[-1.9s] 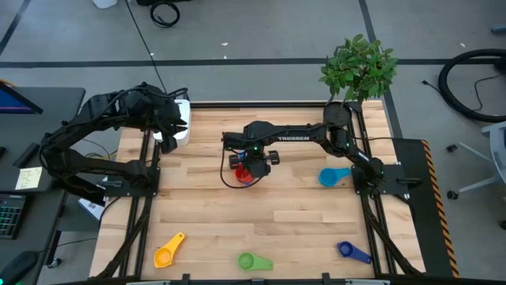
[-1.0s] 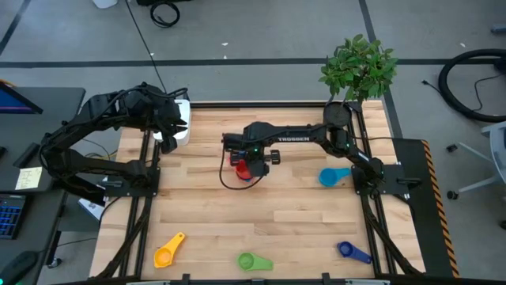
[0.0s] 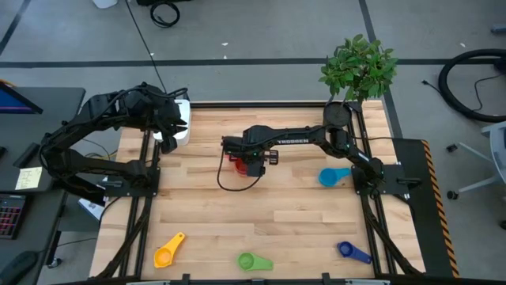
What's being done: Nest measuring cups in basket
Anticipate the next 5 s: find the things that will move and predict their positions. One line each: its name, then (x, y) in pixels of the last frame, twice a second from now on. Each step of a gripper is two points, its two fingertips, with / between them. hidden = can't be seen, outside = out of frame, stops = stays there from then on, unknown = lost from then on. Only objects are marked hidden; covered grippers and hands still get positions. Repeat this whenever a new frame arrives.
robot's left gripper: (186, 124)/(187, 129) (185, 126)/(185, 130) (174, 134)/(175, 138) (167, 145)/(168, 148) (159, 146)/(161, 149) (155, 148)/(157, 151) (154, 148)/(155, 151) (154, 148)/(155, 151) (154, 148)/(156, 151) (155, 147)/(156, 149) (157, 145)/(158, 148)
robot's right gripper: (254, 163)/(251, 162) (258, 160)/(255, 160) (269, 156)/(267, 154) (296, 157)/(295, 154) (315, 174)/(315, 172) (321, 187)/(321, 186) (326, 187)/(325, 186) (327, 189)/(325, 182) stops

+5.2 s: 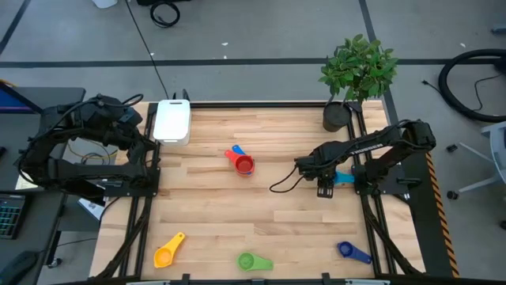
light blue measuring cup: (337, 177) (331, 173) hidden (279, 162) (256, 149) (241, 155) (243, 159) stops
robot's left gripper: (157, 145)/(158, 148) (157, 145)/(158, 148) (157, 145)/(159, 147) (161, 141)/(163, 143) (165, 141)/(166, 143) (165, 141)/(166, 143) (165, 141)/(166, 143) (165, 141)/(166, 143) (165, 141)/(166, 143) (167, 141)/(169, 144) (162, 167)/(163, 169)
robot's right gripper: (325, 186)/(325, 180) (320, 185)/(320, 183) (312, 184)/(312, 183) (287, 172)/(286, 171) (264, 157)/(264, 157) (252, 162)/(252, 162) (254, 166)/(254, 166) (255, 167)/(252, 166) (256, 163)/(252, 161) (255, 154)/(252, 152) (269, 141)/(267, 139)

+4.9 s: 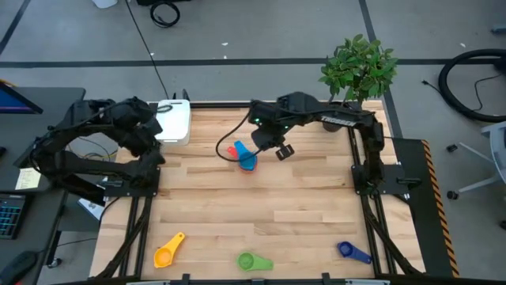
yellow measuring cup: (168, 252) (168, 252) (168, 252) (168, 252) (168, 252) (168, 252) (168, 252) (168, 252) (171, 253) (176, 256) (181, 259)
robot's left gripper: (164, 162)/(165, 164) (152, 185)/(154, 187) (150, 215)/(150, 215) (150, 225)/(153, 231) (154, 238)/(157, 248) (153, 253)/(158, 260) (161, 248)/(165, 255) (158, 248)/(163, 256) (154, 255)/(157, 263) (155, 257)/(157, 263) (159, 257)/(160, 258)
robot's right gripper: (266, 143)/(264, 140) (278, 137)/(276, 134) (285, 138)/(284, 135) (285, 140)/(284, 138) (285, 143)/(284, 140) (284, 152)/(284, 149) (284, 152)/(284, 150) (284, 150)/(284, 148) (284, 147)/(283, 145) stops

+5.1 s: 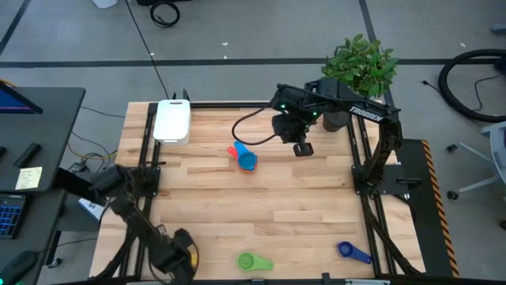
yellow measuring cup: (183, 260) (214, 214) (249, 156) (251, 146) (240, 149) (242, 151) (244, 154) (247, 156) (252, 157) stops
robot's left gripper: (164, 252)/(164, 253) (204, 212)/(205, 213) (241, 160)/(242, 160) (249, 160)/(249, 160) (238, 158)/(238, 158) (246, 161)/(246, 160) (239, 162)/(240, 162) (244, 167)/(244, 166) (246, 167)/(250, 165) (245, 159)/(249, 157) (226, 158)/(230, 159)
robot's right gripper: (284, 144)/(284, 142) (299, 125)/(298, 122) (317, 99)/(316, 96) (320, 92)/(319, 89) (320, 85)/(320, 83) (320, 77)/(320, 74) (319, 76)/(320, 74) (320, 76)/(320, 74) (320, 77)/(320, 74) (315, 86)/(315, 84) (285, 108)/(286, 107)

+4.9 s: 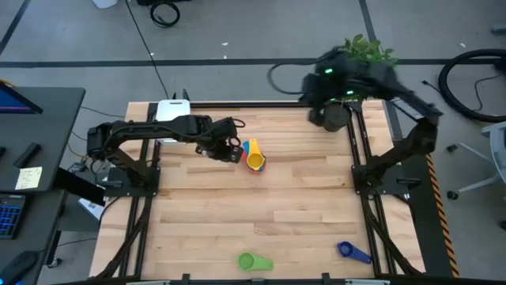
robot's left gripper: (227, 159)/(232, 160) (226, 160)/(230, 162) (235, 158)/(238, 160) (236, 151)/(239, 153) (239, 152)/(242, 154) (242, 155)/(245, 157) (248, 154)/(250, 156) (247, 154)/(249, 156) (246, 150)/(249, 153) (253, 150)/(255, 152) (256, 149)/(258, 152)
robot's right gripper: (297, 104)/(297, 103) (272, 121)/(272, 119) (271, 129)/(272, 128) (273, 138)/(274, 137) (270, 145)/(270, 144) (267, 145)/(267, 144) (264, 144)/(264, 143) (269, 147)/(269, 146) (276, 152)/(276, 152) (270, 153)/(270, 153) (265, 153)/(265, 153)

